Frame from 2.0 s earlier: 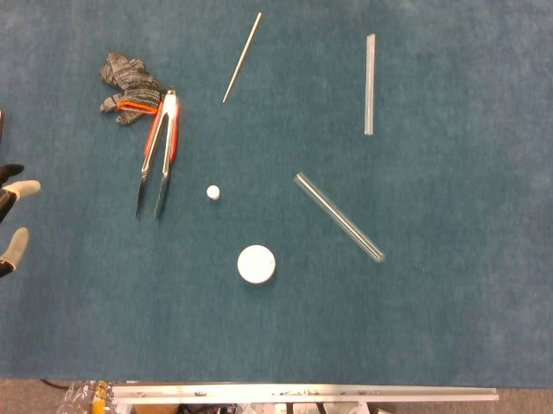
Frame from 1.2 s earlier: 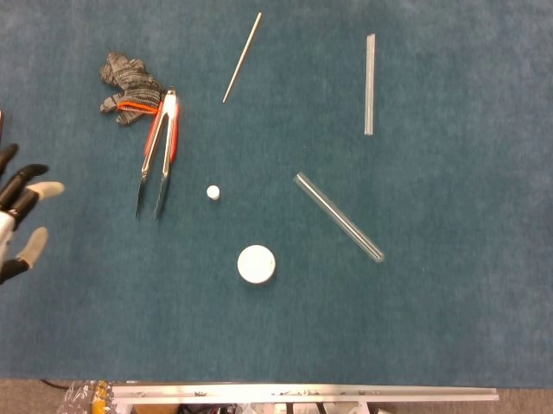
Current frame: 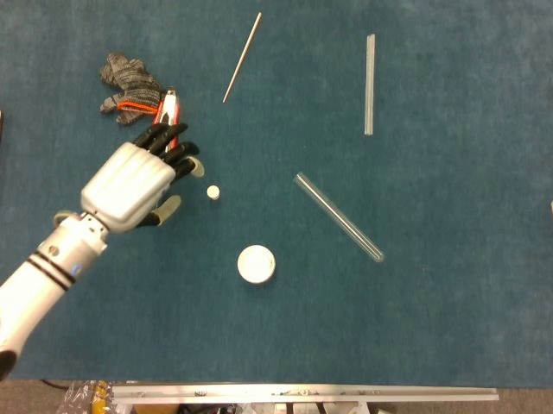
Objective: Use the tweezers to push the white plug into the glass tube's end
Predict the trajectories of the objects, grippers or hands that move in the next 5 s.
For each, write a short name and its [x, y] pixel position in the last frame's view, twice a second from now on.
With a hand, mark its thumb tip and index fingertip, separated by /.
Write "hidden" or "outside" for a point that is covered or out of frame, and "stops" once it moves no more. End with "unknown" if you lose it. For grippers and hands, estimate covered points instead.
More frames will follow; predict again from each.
small white plug: [213, 192] [213, 192] [213, 192] [213, 192] [213, 192] [213, 192] [215, 191] [210, 188] [200, 183] [191, 185] [185, 189]
left robot hand: [178, 198]/[201, 174] [186, 195]/[206, 168] [198, 199]/[214, 178] [203, 201]/[217, 181] [209, 203]/[221, 185] [209, 200]/[217, 185] [211, 198]/[219, 184] [205, 195]/[215, 182] [195, 191]/[205, 176] [186, 193]/[197, 178] [179, 196]/[190, 181]
right robot hand: outside outside outside outside outside outside outside [509, 199]/[512, 126] [429, 207]/[423, 145] [379, 214]/[364, 159] [367, 221]/[358, 175]

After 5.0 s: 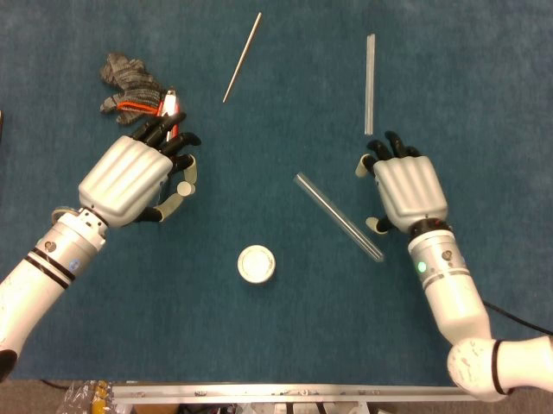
small white plug: [186, 189] [181, 189] [176, 187] [171, 184] [169, 183] [169, 182] [169, 186] [169, 187] [166, 187] [162, 185] [162, 184]
glass test tube: [340, 217] [340, 217] [339, 218] [338, 215] [335, 200] [327, 192] [324, 197] [324, 198] [324, 199] [325, 198] [327, 192]
left robot hand: [180, 196]/[190, 181] [175, 196]/[186, 181] [171, 194]/[181, 180] [165, 192]/[175, 176] [163, 190]/[173, 175] [164, 190]/[173, 174] [164, 193]/[173, 178] [163, 195]/[172, 179] [161, 194]/[170, 179] [157, 193]/[167, 178] [157, 191]/[167, 176]
right robot hand: [369, 221]/[359, 174] [351, 226]/[345, 183] [339, 229]/[335, 189] [330, 221]/[326, 194] [326, 205]/[321, 189] [318, 197]/[313, 182] [319, 201]/[313, 185] [323, 204]/[316, 188] [321, 206]/[314, 189] [317, 206]/[311, 190] [320, 201]/[314, 187]

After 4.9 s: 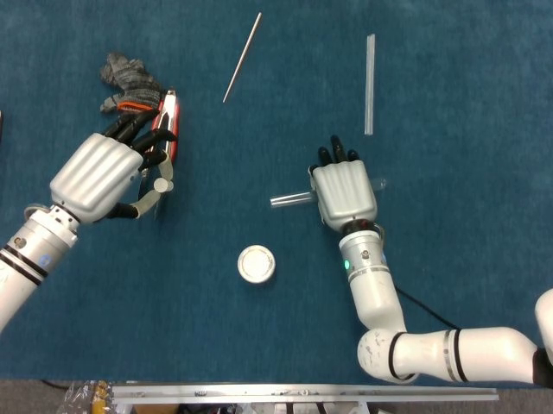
small white plug: [162, 185] [159, 176] [155, 148] [154, 129] [158, 126] [166, 122] [169, 121] [169, 121] [172, 124] [178, 125] [181, 126]
glass test tube: [328, 193] [322, 186] [319, 167] [296, 160] [270, 152] [252, 147] [249, 141] [250, 140] [250, 139] [249, 140] [247, 143]
left robot hand: [158, 193]/[168, 178] [154, 184]/[163, 168] [149, 157]/[159, 140] [148, 137]/[157, 118] [153, 135]/[162, 116] [160, 132]/[168, 112] [163, 130]/[170, 111] [163, 130]/[170, 111] [166, 132]/[173, 113] [172, 134]/[180, 115] [175, 135]/[183, 116]
right robot hand: [321, 203]/[315, 189] [315, 193]/[308, 180] [309, 174]/[303, 159] [283, 165]/[276, 149] [257, 158]/[250, 141] [239, 153]/[231, 136] [235, 146]/[227, 130] [236, 145]/[229, 129] [236, 144]/[228, 128] [234, 145]/[226, 129] [232, 147]/[225, 131]

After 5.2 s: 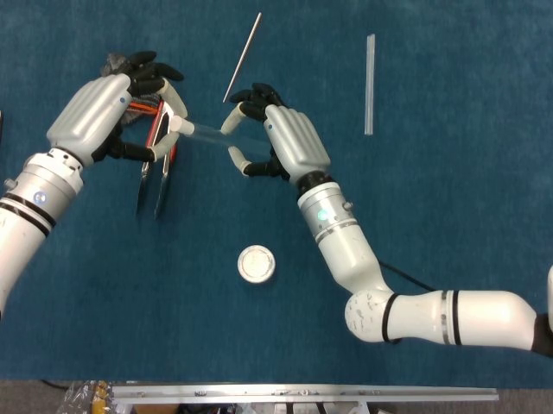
small white plug: [181, 126] [187, 128] [186, 128] [188, 127] [190, 128] [198, 138] [229, 163] [238, 193] [228, 200] [223, 188] [223, 188]
glass test tube: [246, 144] [247, 144] [246, 144] [248, 141] [250, 138] [259, 137] [286, 153] [292, 177] [282, 181] [277, 169] [277, 169]
left robot hand: [175, 135]/[183, 116] [180, 136]/[188, 117] [180, 136]/[188, 117] [182, 136]/[190, 117] [184, 137]/[193, 118] [159, 135]/[180, 78] [115, 121]/[137, 65] [70, 111]/[89, 52] [53, 115]/[69, 52] [31, 120]/[41, 54] [4, 124]/[10, 59]
right robot hand: [232, 148]/[225, 132] [232, 148]/[224, 132] [231, 149]/[223, 133] [232, 146]/[224, 129] [234, 144]/[226, 128] [250, 145]/[242, 130] [283, 160]/[275, 147] [291, 185]/[283, 173] [287, 191]/[273, 166] [343, 169]/[323, 121] [416, 151]/[398, 95]

